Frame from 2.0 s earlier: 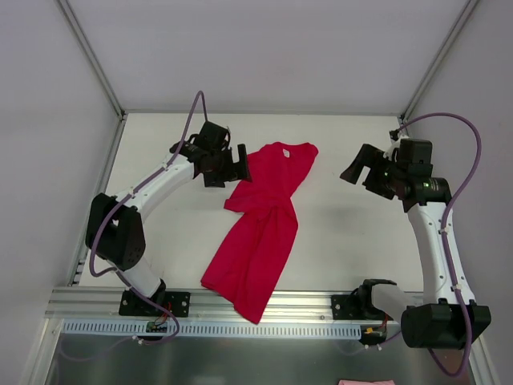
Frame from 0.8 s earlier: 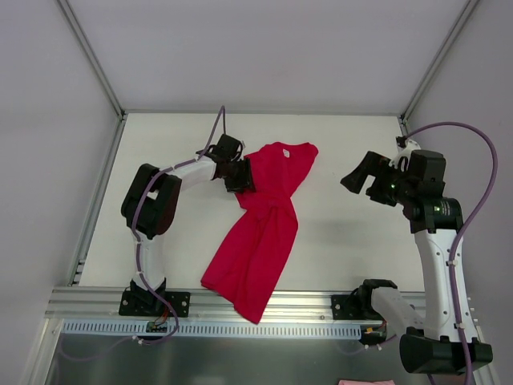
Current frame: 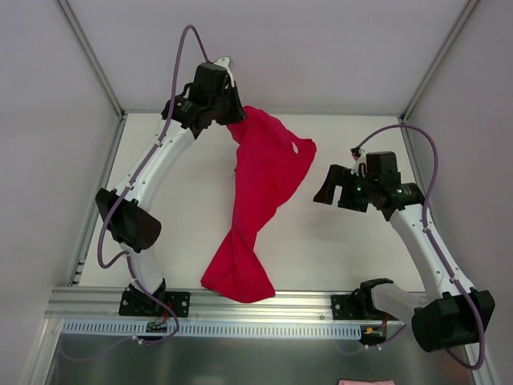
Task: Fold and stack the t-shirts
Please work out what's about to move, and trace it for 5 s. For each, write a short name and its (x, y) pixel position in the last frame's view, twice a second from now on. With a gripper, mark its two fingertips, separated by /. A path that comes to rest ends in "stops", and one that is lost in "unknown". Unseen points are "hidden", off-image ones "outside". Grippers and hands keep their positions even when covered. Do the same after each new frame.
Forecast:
red t-shirt: (257, 201) (251, 209) stops
robot's left gripper: (245, 116)/(245, 116) (219, 135)/(241, 133) (212, 170)/(238, 167) (190, 196)/(214, 185) (187, 190)/(209, 176) (189, 193)/(208, 178) (190, 187)/(203, 176) (193, 188)/(199, 183) (190, 191)/(199, 182) (194, 192)/(194, 191) (193, 184)/(194, 183)
robot's right gripper: (315, 199)/(338, 204) (306, 206)/(329, 207) (304, 211)/(328, 211) (305, 219)/(328, 219) (304, 233)/(327, 231) (307, 241)/(330, 240) (308, 243)/(331, 243) (305, 246)/(328, 245) (297, 252)/(319, 249) (295, 257)/(316, 255) (279, 277)/(296, 277)

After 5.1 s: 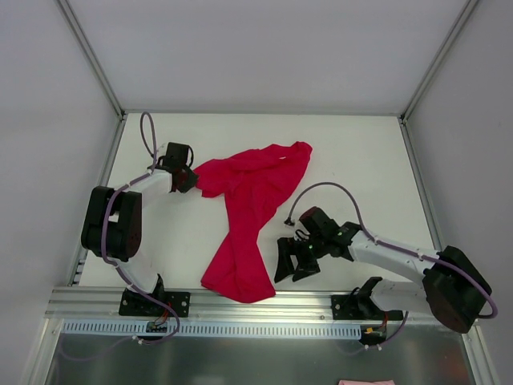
red t-shirt: (248, 212) (248, 211) (249, 209) (254, 199) (271, 170) (266, 148) (277, 136) (272, 135) (258, 142) (271, 184) (271, 212)
robot's left gripper: (193, 184)/(194, 183) (192, 179)/(193, 178) (191, 173)/(192, 173) (195, 145)/(195, 145) (166, 88)/(166, 87) (147, 83)/(148, 83) (169, 64)/(169, 63) (185, 45)/(186, 45) (188, 91)/(189, 91) (187, 143)/(188, 144) (190, 130)/(191, 130)
robot's right gripper: (275, 280)/(292, 279) (258, 295)/(274, 291) (266, 292)/(266, 292) (276, 240)/(276, 240) (351, 163)/(351, 163) (391, 124)/(391, 124) (404, 83)/(404, 83) (393, 69)/(393, 69) (392, 90)/(392, 90) (406, 163)/(406, 163) (403, 168)/(403, 168)

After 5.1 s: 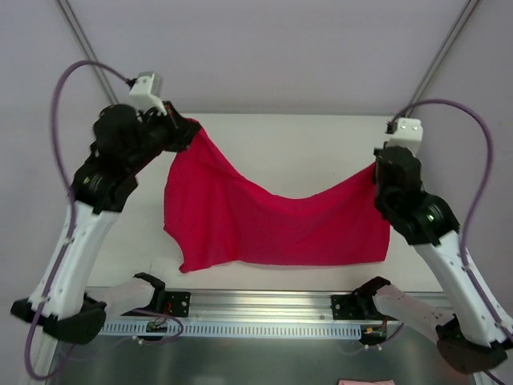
red t-shirt: (271, 218) (265, 155) (266, 144) (268, 205) (268, 237) (269, 230) (270, 227) (276, 178) (298, 113) (310, 139) (300, 215)
robot's left gripper: (197, 123)/(198, 123) (202, 71)/(203, 71) (205, 92)/(206, 93) (132, 156)/(133, 156) (168, 137)/(169, 137) (206, 126)/(206, 127) (211, 120)/(212, 120) (213, 90)/(214, 90) (231, 45)/(232, 45) (133, 73)/(134, 74) (190, 69)/(191, 70)
robot's right gripper: (393, 160)/(393, 160) (356, 96)/(356, 96) (386, 109)/(386, 109) (448, 166)/(448, 166) (408, 166)/(408, 166) (364, 172)/(364, 172) (349, 156)/(349, 156) (367, 121)/(367, 121) (401, 59)/(401, 59) (485, 84)/(485, 84) (490, 90)/(490, 90)

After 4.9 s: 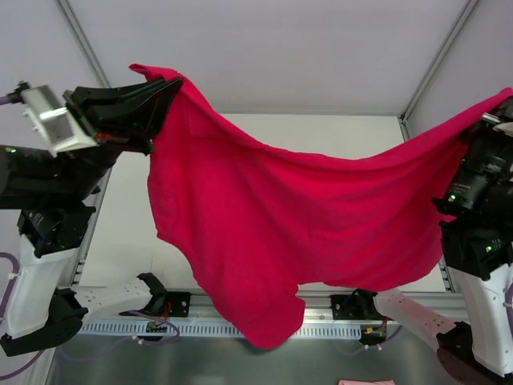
red t-shirt: (301, 211) (290, 242) (289, 226) (286, 206) (282, 199) (281, 198) (282, 195) (282, 195) (283, 201) (284, 207) (283, 212)
robot's left gripper: (180, 73)/(181, 74) (237, 131)/(237, 131) (220, 127)/(220, 127) (203, 114)/(204, 114) (206, 111)/(207, 111) (210, 114)/(210, 114) (204, 117)/(205, 117) (206, 120)/(206, 120) (222, 127)/(223, 127) (221, 155)/(221, 155) (214, 164)/(215, 164)
robot's right gripper: (510, 91)/(510, 91) (363, 165)/(363, 165) (355, 158)/(355, 158) (387, 128)/(387, 128) (380, 130)/(380, 130) (376, 130)/(376, 130) (365, 121)/(365, 121) (360, 123)/(360, 123) (355, 130)/(355, 130) (355, 140)/(355, 140) (367, 151)/(367, 151)

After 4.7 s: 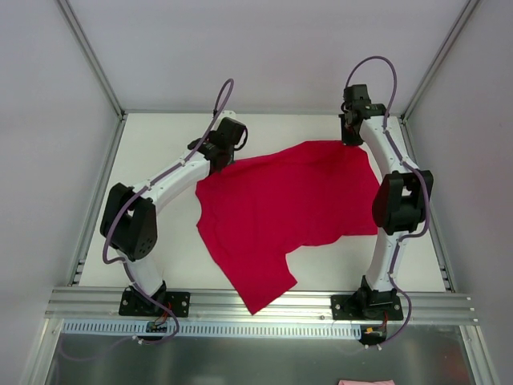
red t-shirt: (284, 208) (283, 214) (282, 218) (281, 219) (281, 219) (281, 219) (281, 219) (278, 217) (273, 215) (267, 212) (260, 209)
robot's left gripper: (220, 157)/(220, 157) (211, 168)/(211, 168) (198, 180)/(199, 180) (197, 185)/(206, 184) (196, 176)/(222, 175) (211, 178)/(235, 179) (229, 183)/(230, 183) (218, 184)/(219, 184) (205, 168)/(206, 168) (204, 177)/(204, 177) (193, 169)/(193, 169)
robot's right gripper: (353, 145)/(353, 145) (373, 152)/(373, 152) (377, 164)/(377, 164) (371, 168)/(377, 167) (375, 143)/(376, 143) (361, 156)/(361, 156) (358, 162)/(358, 162) (362, 162)/(362, 162) (345, 178)/(358, 179) (337, 177)/(349, 177) (345, 176)/(358, 175)

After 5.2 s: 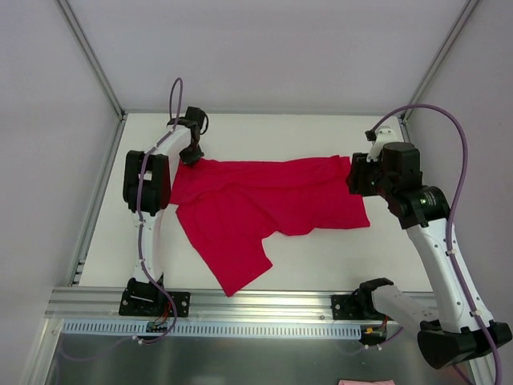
robot's right gripper: (348, 179)/(360, 178) (337, 181)/(348, 182) (326, 150)/(337, 152) (334, 146)/(346, 149) (334, 158)/(346, 160) (332, 162)/(343, 163) (330, 154)/(342, 156) (335, 155)/(335, 155) (333, 168)/(333, 168) (350, 175)/(350, 175) (347, 179)/(349, 179)

